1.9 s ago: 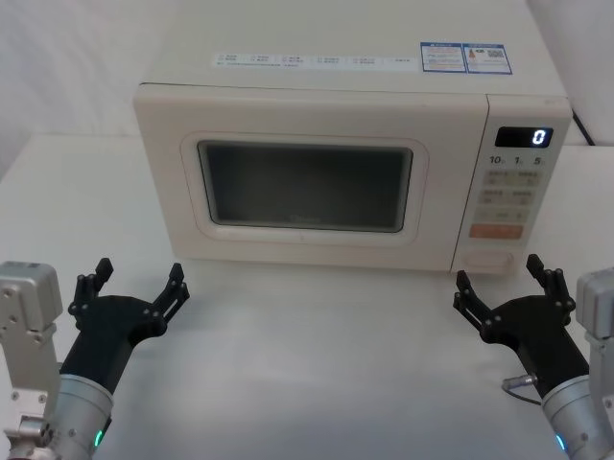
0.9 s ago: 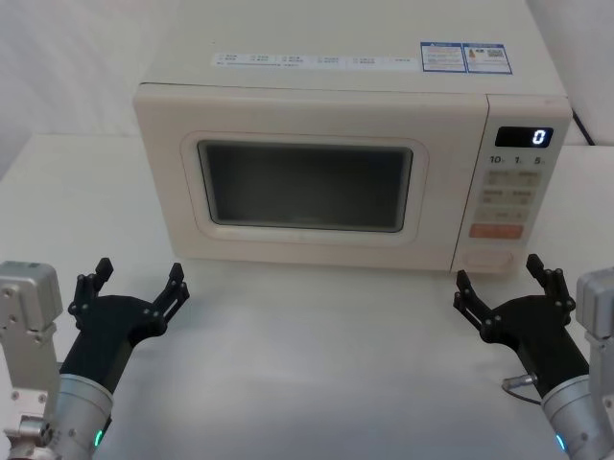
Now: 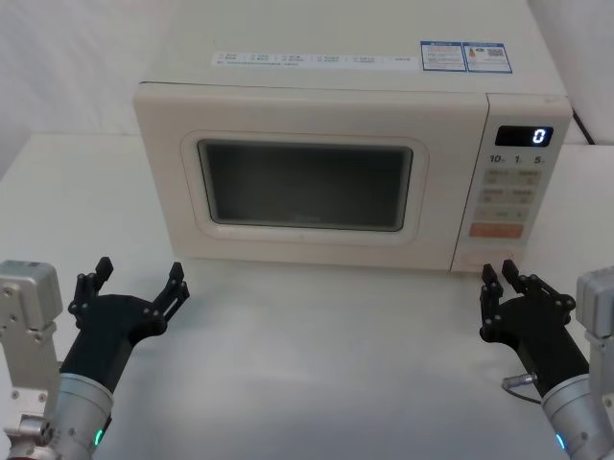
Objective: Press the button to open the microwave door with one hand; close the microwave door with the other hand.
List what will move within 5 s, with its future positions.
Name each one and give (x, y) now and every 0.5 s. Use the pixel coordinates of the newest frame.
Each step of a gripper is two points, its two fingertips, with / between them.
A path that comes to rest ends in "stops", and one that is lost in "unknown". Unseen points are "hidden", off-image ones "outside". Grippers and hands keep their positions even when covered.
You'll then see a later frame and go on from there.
cream microwave door: (311, 177) (311, 177) (311, 177) (311, 177) (311, 177) (311, 177) (311, 177) (311, 177) (311, 177) (311, 177) (304, 209)
right gripper: (487, 266)/(508, 262) (490, 269)/(506, 265) (492, 271)/(504, 269) (495, 273)/(503, 272) (489, 278)/(497, 277) (487, 270)/(495, 270) (485, 264)/(493, 263) (485, 262)/(492, 261) (484, 256)/(492, 255) (482, 251)/(489, 251) (482, 249)/(489, 249)

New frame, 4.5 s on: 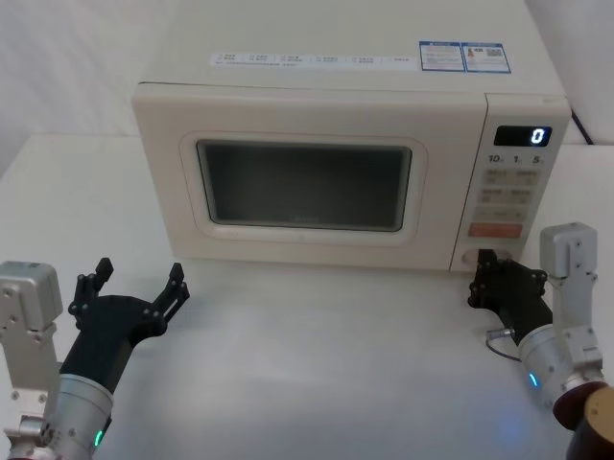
cream microwave door: (311, 177) (304, 209) (267, 247) (207, 275) (195, 276) stops
right gripper: (482, 251)/(489, 251) (482, 249)/(489, 249) (485, 251)/(492, 251) (494, 260)/(502, 259) (508, 265)/(516, 264) (509, 263)/(534, 256) (493, 274)/(544, 259) (485, 281)/(547, 262) stops

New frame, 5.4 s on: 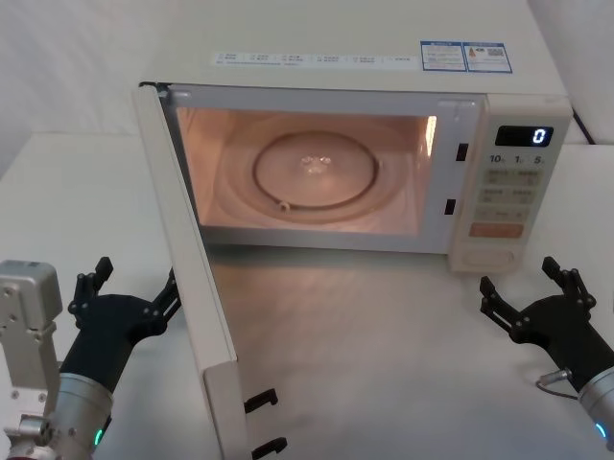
cream microwave door: (195, 276) (195, 276) (195, 276) (195, 276) (195, 276) (195, 276) (195, 276) (195, 276) (195, 276) (208, 276) (222, 277)
left gripper: (106, 260)/(178, 264) (106, 260)/(178, 264) (118, 261)/(164, 264) (130, 262)/(151, 264) (135, 264)/(143, 265) (135, 263)/(142, 264) (127, 251)/(135, 253) (103, 224)/(112, 227) (79, 197)/(89, 201) (117, 193)/(127, 198) (156, 190)/(165, 194)

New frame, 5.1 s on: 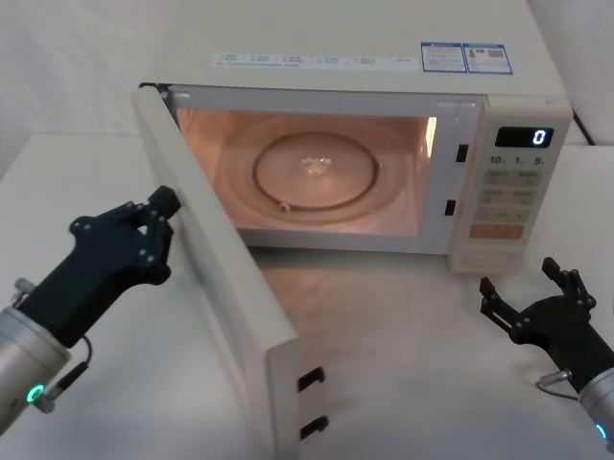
cream microwave door: (224, 277) (260, 261) (283, 250) (292, 239) (304, 221) (310, 203) (312, 192) (312, 187) (312, 184) stops
left gripper: (164, 189)/(173, 194) (202, 179)/(210, 183) (230, 176)/(239, 180) (249, 174)/(257, 178) (267, 160)/(276, 164) (281, 144)/(290, 148) (298, 133)/(307, 137) (300, 128)/(309, 132) (301, 125)/(309, 129) stops

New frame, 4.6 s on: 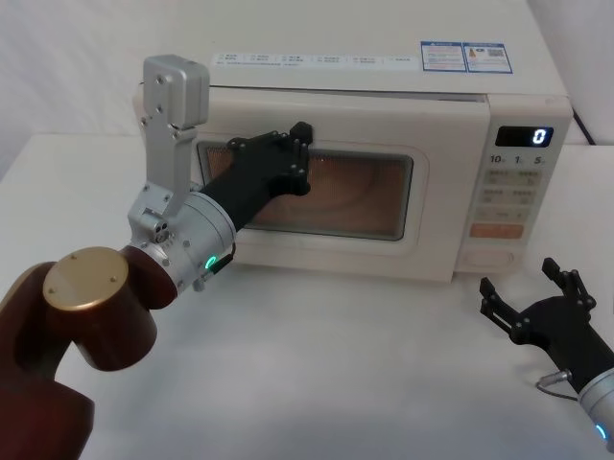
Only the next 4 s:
left gripper: (301, 124)/(310, 127) (302, 122)/(311, 126) (302, 121)/(311, 125) (283, 128)/(292, 131) (244, 141)/(268, 147) (178, 190)/(231, 204) (152, 225)/(212, 236) (131, 253)/(197, 261) (131, 251)/(198, 260)

